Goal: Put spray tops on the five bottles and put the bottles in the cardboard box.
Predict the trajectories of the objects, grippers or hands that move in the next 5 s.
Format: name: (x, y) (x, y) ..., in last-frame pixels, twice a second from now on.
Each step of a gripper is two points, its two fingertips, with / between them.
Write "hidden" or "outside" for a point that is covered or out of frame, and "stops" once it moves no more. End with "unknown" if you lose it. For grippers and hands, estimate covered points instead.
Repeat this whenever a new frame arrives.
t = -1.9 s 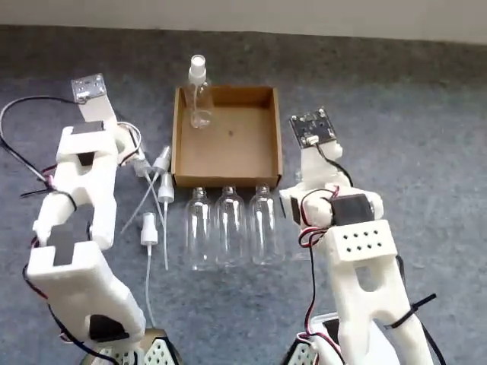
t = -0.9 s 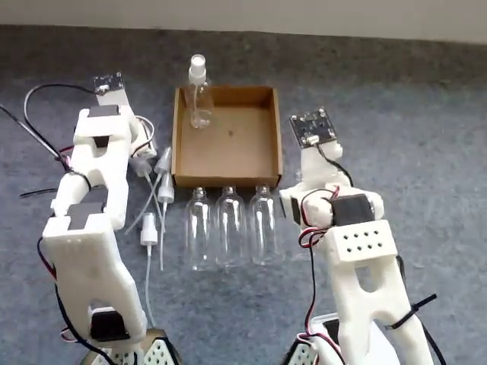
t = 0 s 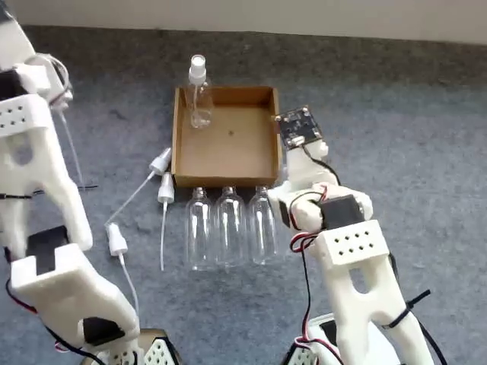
white spray top with tube: (64, 123) (113, 115) (162, 106) (211, 97) (234, 102) (242, 130) (247, 158) (241, 165) (240, 168) (240, 170) (243, 173)
clear plastic bottle: (289, 215) (270, 212) (252, 210) (233, 207) (234, 209) (243, 208) (247, 202) stops
left gripper: (51, 106)/(67, 101) (102, 93)/(123, 91) (154, 80)/(179, 81) (205, 67)/(235, 71) (228, 69)/(259, 75) (238, 100)/(265, 108) (243, 134)/(266, 141) (228, 131)/(266, 134) (224, 130)/(258, 131) (224, 131)/(248, 131) (234, 149)/(256, 153)
right gripper: (275, 211)/(307, 204) (254, 208)/(287, 196) (233, 206)/(267, 188) (212, 203)/(247, 179) (212, 207)/(247, 183) (220, 213)/(254, 185) (228, 206)/(261, 179) (225, 199)/(259, 174) (223, 197)/(257, 174) (222, 195)/(256, 175) (225, 203)/(260, 177)

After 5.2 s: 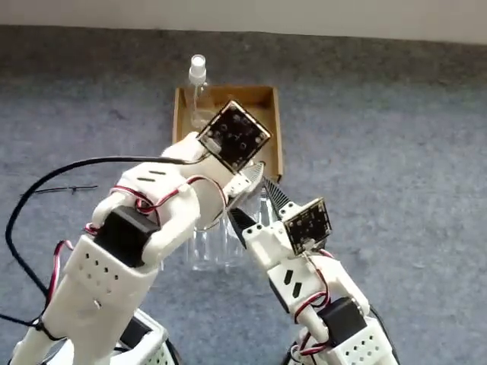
white spray top with tube: (245, 173) (241, 172) (241, 173) (237, 160) (217, 122) (199, 94) (201, 101) (202, 106) (198, 104) (194, 104) (193, 104)
clear plastic bottle: (246, 202) (242, 199) (242, 199) (239, 188) (221, 152) (202, 124) (202, 130) (202, 134) (200, 129) (197, 127) (196, 128)
left gripper: (240, 156)/(263, 163) (216, 124)/(246, 125) (221, 137)/(246, 140) (156, 136)/(193, 142) (141, 170)/(181, 180) (154, 174)/(201, 188) (155, 170)/(200, 183) (148, 167)/(192, 177) (114, 164)/(157, 166) (93, 162)/(135, 160) (93, 162)/(135, 160)
right gripper: (228, 207)/(263, 178) (223, 195)/(257, 174) (223, 195)/(257, 174) (219, 184)/(254, 163) (200, 149)/(236, 130) (182, 122)/(219, 107) (184, 129)/(220, 112) (185, 132)/(220, 115) (183, 124)/(215, 111) (181, 120)/(212, 110) (179, 119)/(210, 109)

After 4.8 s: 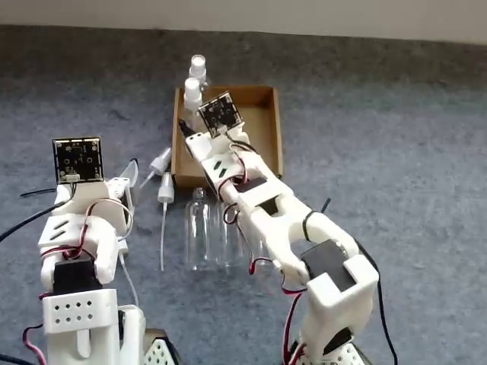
clear plastic bottle: (266, 227) (266, 227) (266, 227) (266, 227) (266, 227) (266, 227) (266, 227) (266, 227) (269, 228) (282, 227) (324, 221)
right gripper: (179, 119)/(210, 109) (178, 119)/(209, 109) (177, 120)/(208, 110) (176, 123)/(211, 109) (177, 126)/(216, 106) (176, 115)/(222, 96) (211, 147)/(251, 130) (250, 197)/(285, 185) (256, 216)/(291, 207) (265, 222)/(299, 214) (306, 210)/(340, 205)

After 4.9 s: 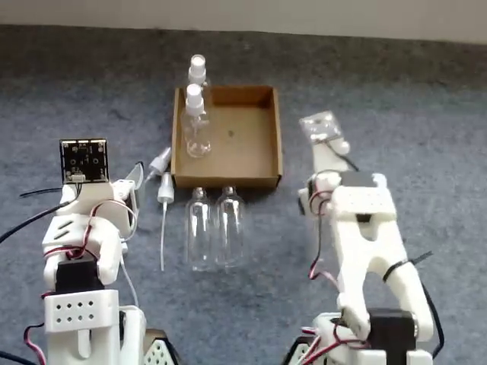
clear plastic bottle: (323, 221) (329, 221) (336, 221) (338, 215) (321, 190) (304, 164) (272, 153) (217, 164) (210, 173) (239, 161) (256, 190)
left gripper: (100, 163)/(142, 162) (100, 163)/(142, 162) (100, 163)/(142, 162) (101, 164)/(143, 163) (108, 165)/(149, 167) (115, 166)/(156, 170) (129, 169)/(171, 181) (153, 176)/(199, 203) (166, 180)/(209, 210) (155, 183)/(204, 211) (94, 154)/(140, 162)
right gripper: (305, 211)/(339, 205) (312, 209)/(345, 204) (318, 207)/(351, 203) (320, 200)/(353, 196) (305, 175)/(340, 169) (290, 150)/(327, 142) (257, 142)/(294, 130) (198, 162)/(233, 141) (191, 173)/(226, 152) (223, 157)/(260, 142) (242, 187)/(277, 173)

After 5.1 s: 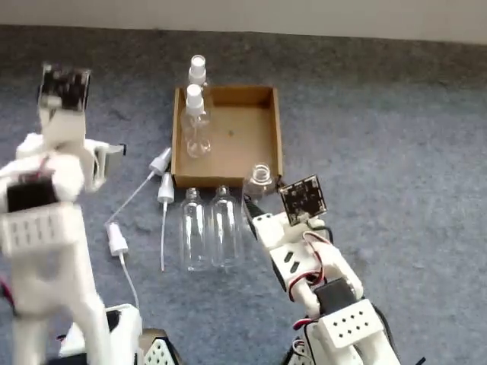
white spray top with tube: (149, 176) (149, 176) (148, 178) (146, 178) (137, 176) (106, 165) (103, 163) (104, 164) (104, 155) (121, 143) (162, 127)
clear plastic bottle: (259, 198) (257, 209) stops
left gripper: (80, 147)/(124, 149) (132, 141)/(161, 154) (147, 151)/(168, 160) (149, 155)/(167, 163) (142, 156)/(157, 164) (107, 145)/(124, 151) (106, 138)/(129, 145) (111, 147)/(131, 155) (105, 135)/(121, 141) (117, 112)/(138, 115) (155, 88)/(183, 91)
right gripper: (244, 195)/(279, 181) (241, 208)/(276, 192) stops

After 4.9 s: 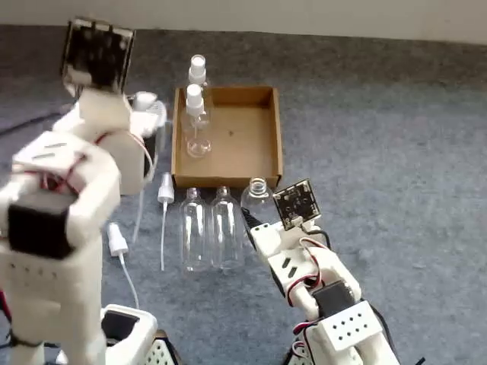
white spray top with tube: (143, 141) (230, 88) (272, 96) (277, 97) (280, 105) (275, 102) (279, 98) (284, 104) (288, 109) (270, 133) (261, 159)
left gripper: (134, 101)/(161, 102) (231, 50)/(259, 59) (277, 60)/(301, 70) (284, 60)/(307, 71) (287, 70)/(309, 82) (282, 68)/(304, 79) (288, 62)/(311, 73) (292, 68)/(314, 79) (296, 73)/(317, 85) (279, 99)/(300, 111) (266, 135)/(288, 146)
right gripper: (241, 208)/(276, 192) (241, 205)/(277, 190) (241, 198)/(277, 182) (237, 202)/(272, 187) stops

